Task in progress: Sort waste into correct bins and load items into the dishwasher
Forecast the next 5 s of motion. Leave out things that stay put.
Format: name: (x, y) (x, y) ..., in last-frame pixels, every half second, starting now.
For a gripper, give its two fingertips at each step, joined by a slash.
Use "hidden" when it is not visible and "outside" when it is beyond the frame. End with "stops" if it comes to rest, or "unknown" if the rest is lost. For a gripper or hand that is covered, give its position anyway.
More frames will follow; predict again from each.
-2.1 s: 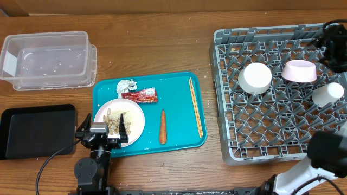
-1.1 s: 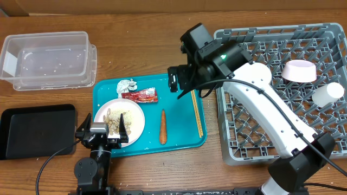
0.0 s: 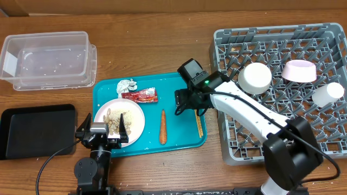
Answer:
wooden chopstick: (195, 108) (195, 108) (195, 108) (195, 108) (190, 108) (187, 109) (187, 107) (196, 98) (219, 78) (229, 75) hidden
robot's right gripper: (180, 104)/(198, 102) (180, 107)/(197, 105) (181, 108)/(198, 106) (181, 108)/(197, 106) (178, 107)/(195, 106) (187, 107)/(190, 106) (190, 110)/(191, 110) (199, 77)/(199, 77) (242, 58)/(242, 58) (227, 64)/(244, 63) (205, 65)/(224, 65)

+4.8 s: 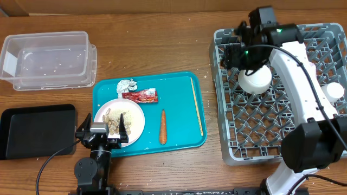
wooden chopstick: (197, 106) (197, 106) (197, 106) (197, 106) (196, 106) (194, 107) (191, 108) (211, 93) (231, 77) (236, 87) (236, 87)
robot's right gripper: (221, 65)/(237, 65) (177, 80)/(202, 76) (179, 97)/(202, 94) (177, 100)/(199, 97) (180, 100)/(198, 98) (181, 101)/(197, 100) (192, 102)/(193, 102) (208, 68)/(208, 68) (238, 56)/(240, 56) (228, 67)/(247, 67) (227, 54)/(249, 56)

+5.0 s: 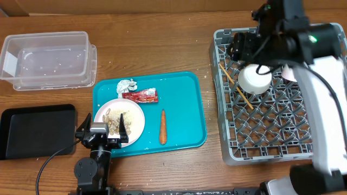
robot's left gripper: (91, 114)/(121, 114) (91, 114)/(121, 114) (91, 114)/(121, 114) (93, 114)/(122, 114) (131, 117)/(149, 129) (134, 117)/(152, 132) (130, 106)/(150, 105) (143, 115)/(170, 114) (150, 118)/(177, 118) (131, 119)/(153, 118) (132, 120)/(148, 119)
robot's right gripper: (227, 54)/(249, 56) (176, 76)/(202, 73) (220, 53)/(248, 59) (265, 45)/(292, 58) stops

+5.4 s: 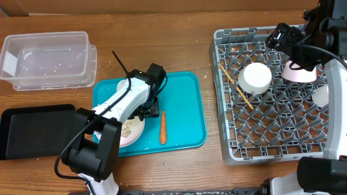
pale pink plate: (119, 122) (119, 122) (119, 122) (118, 123) (116, 123) (112, 121) (107, 115) (87, 114) (66, 117) (52, 120) (46, 119)
rice and peanut scraps: (118, 122) (118, 122) (118, 122) (117, 122) (115, 123) (111, 121) (106, 115) (86, 114) (65, 117) (53, 125) (48, 128)
robot's left gripper: (133, 117)/(149, 115) (135, 120)/(148, 119) (138, 120)/(147, 119) (143, 120)/(143, 119) (139, 123)/(139, 123) (136, 120)/(136, 120) (131, 114)/(131, 114) (118, 105)/(118, 105) (91, 102)/(91, 102) (69, 101)/(69, 101) (61, 98)/(61, 98)

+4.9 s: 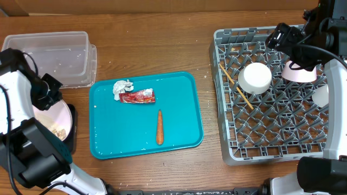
pale pink plate: (46, 119) (45, 118) (44, 116) (42, 115) (36, 117) (31, 116) (32, 114) (57, 113) (82, 111) (107, 116) (121, 130)
rice and peanut scraps: (48, 128) (48, 131) (48, 133) (49, 136) stops
robot's left gripper: (61, 98)/(61, 98) (52, 99)/(52, 99) (45, 97)/(45, 97) (33, 97)/(33, 97) (17, 102)/(17, 102) (10, 98)/(10, 98) (7, 102)/(7, 102) (13, 103)/(13, 103) (59, 82)/(59, 82) (129, 105)/(129, 105) (144, 122)/(144, 122)

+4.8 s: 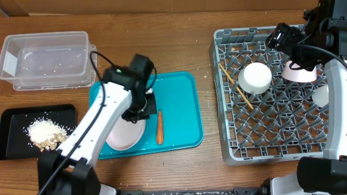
pale pink plate: (123, 127) (118, 134) (120, 131) stops
orange carrot: (160, 128) (160, 128) (160, 128) (160, 128) (160, 128) (160, 128) (159, 128) (156, 115) (111, 111) (48, 125) (43, 133)
robot's left gripper: (145, 116)/(145, 116) (141, 126)/(142, 126) (136, 127)/(143, 126) (155, 119)/(168, 119) (154, 129)/(167, 128) (154, 133)/(167, 132) (156, 135)/(163, 135) (154, 127)/(159, 127) (92, 100)/(97, 97) (38, 128)/(40, 123) (50, 141)/(51, 136)

